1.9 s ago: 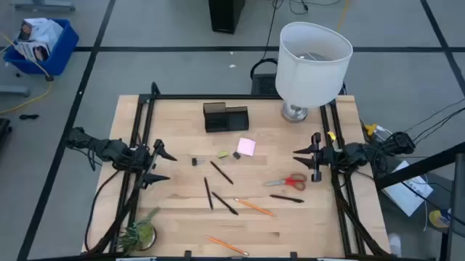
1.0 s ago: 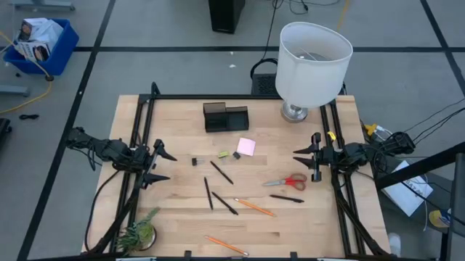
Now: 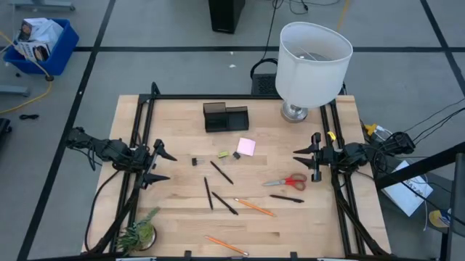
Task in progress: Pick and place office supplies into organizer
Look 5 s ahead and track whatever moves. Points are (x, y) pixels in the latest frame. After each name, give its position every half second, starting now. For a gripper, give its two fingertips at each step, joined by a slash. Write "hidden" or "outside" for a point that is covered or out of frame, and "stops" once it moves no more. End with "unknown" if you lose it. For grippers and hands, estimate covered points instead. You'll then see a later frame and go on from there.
robot's left gripper: (177, 161)/(170, 178) (177, 161)/(170, 178) (177, 161)/(170, 178) (177, 161)/(170, 178) (176, 144)/(175, 161) (175, 140)/(175, 156) stops
robot's right gripper: (292, 158)/(292, 154) (292, 158)/(292, 154) (294, 156)/(293, 153) (290, 170)/(289, 167) (288, 177)/(287, 173) (287, 181)/(286, 177) (280, 191)/(278, 182) (282, 193)/(281, 186) (300, 187)/(301, 181) (300, 195)/(302, 189) (304, 190)/(304, 186)

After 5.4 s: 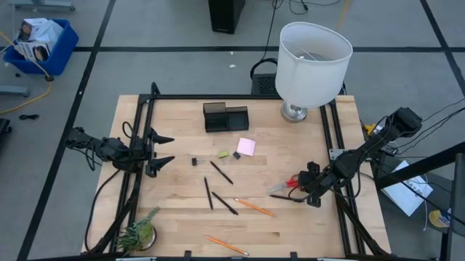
red-handled scissors: (292, 183) (289, 183) (286, 181) (286, 178) (276, 178) (266, 178) (252, 179) (235, 181) (233, 181) stops
robot's left gripper: (175, 140)/(175, 156) (175, 140)/(175, 156) (174, 140)/(173, 156) (173, 141)/(169, 156) (185, 150)/(183, 162) (197, 154)/(198, 158) (205, 156)/(207, 158) (217, 164)/(219, 166) (227, 165)/(230, 167) (233, 171)/(238, 173) (233, 171)/(237, 172)
robot's right gripper: (305, 187)/(305, 186) (301, 185)/(301, 184) (297, 184)/(297, 184) (296, 185)/(296, 184) (286, 184)/(286, 183) (275, 181)/(275, 180) (257, 187)/(257, 186) (245, 179)/(245, 178) (243, 179)/(242, 178) (240, 180)/(239, 179) (239, 181)/(239, 180)

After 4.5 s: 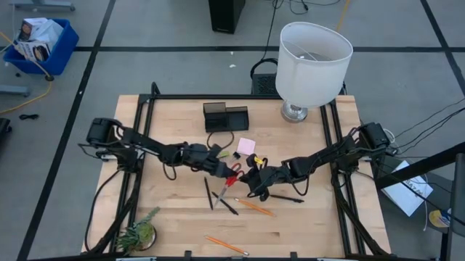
red-handled scissors: (230, 181) (230, 181) (229, 181) (228, 182) (228, 183) (227, 169) (221, 136) (214, 105) (211, 93) (213, 93) (219, 101)
robot's left gripper: (233, 171)/(238, 173) (233, 171)/(237, 172) (235, 170)/(237, 171) (235, 172)/(236, 172) (234, 175)/(234, 176) (231, 162)/(232, 162) (221, 125)/(222, 126) (213, 98)/(214, 98) (205, 83)/(206, 84) (212, 83)/(213, 84) (215, 86)/(216, 86)
robot's right gripper: (240, 180)/(239, 179) (239, 181)/(239, 180) (239, 182)/(239, 181) (239, 181)/(239, 180) (243, 185)/(241, 180) (245, 186)/(244, 178) (244, 192)/(243, 183) (245, 192)/(244, 184) (246, 191)/(245, 183) stops

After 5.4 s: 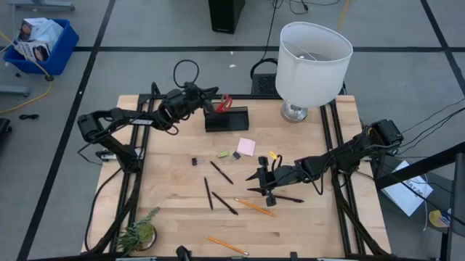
robot's left gripper: (218, 89)/(218, 89) (230, 109)/(232, 114) (237, 137)/(236, 144) (239, 146)/(237, 154) (239, 150)/(237, 159) stops
robot's right gripper: (247, 189)/(246, 181) (250, 188)/(249, 180) (253, 188)/(252, 180) (262, 198)/(261, 191) (288, 192)/(288, 185) (293, 201)/(294, 194) (294, 203)/(294, 196) (294, 202)/(294, 194) (301, 204)/(301, 196) stops

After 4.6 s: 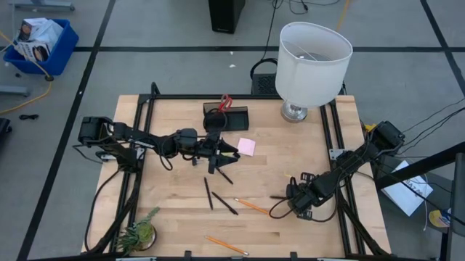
black pen: (287, 198) (287, 197) (283, 195) (275, 189) (263, 183) (251, 177) (244, 173) (240, 171) (235, 172) (240, 171) (240, 170)
robot's left gripper: (238, 150)/(238, 159) (238, 150)/(238, 159) (238, 150)/(238, 158) (237, 161)/(237, 166) (234, 171)/(235, 173) (231, 172)/(235, 172) (231, 173)/(235, 172) (231, 176)/(235, 175) (232, 175)/(234, 175) (232, 177)/(233, 178) (232, 178)/(232, 183)
robot's right gripper: (300, 203)/(301, 197) (299, 201)/(300, 199) (296, 198)/(296, 196) (285, 192)/(285, 190) (266, 182)/(266, 181) (258, 172)/(258, 171) (255, 168)/(255, 167) (251, 163)/(251, 162) (248, 164)/(248, 164) (248, 177)/(248, 177) (253, 179)/(253, 172)

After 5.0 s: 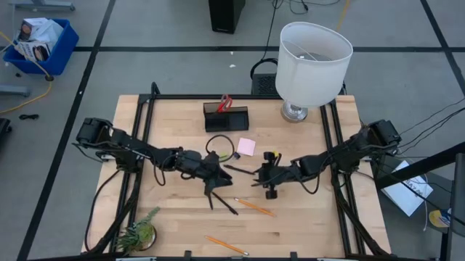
black pen: (240, 170) (238, 170) (236, 170) (236, 171) (239, 171) (239, 167) (245, 162) (244, 155) (240, 154) stops
thin black pen: (220, 174) (221, 173) (221, 173) (219, 175) (213, 181) stops
robot's left gripper: (232, 178)/(232, 183) (232, 168)/(233, 180) (232, 166)/(233, 177) (232, 166)/(233, 177) (232, 163)/(235, 172) (235, 165)/(236, 174) (211, 153)/(211, 160) (209, 147)/(210, 154) (212, 142)/(212, 149) (221, 142)/(222, 149) (236, 142)/(237, 149)
robot's right gripper: (253, 179)/(253, 172) (253, 174)/(253, 167) (249, 177)/(250, 171) (248, 175)/(249, 171) (247, 171)/(247, 170) (246, 169)/(246, 167) (255, 165)/(256, 164) (252, 159)/(252, 158) (248, 157)/(248, 156) stops

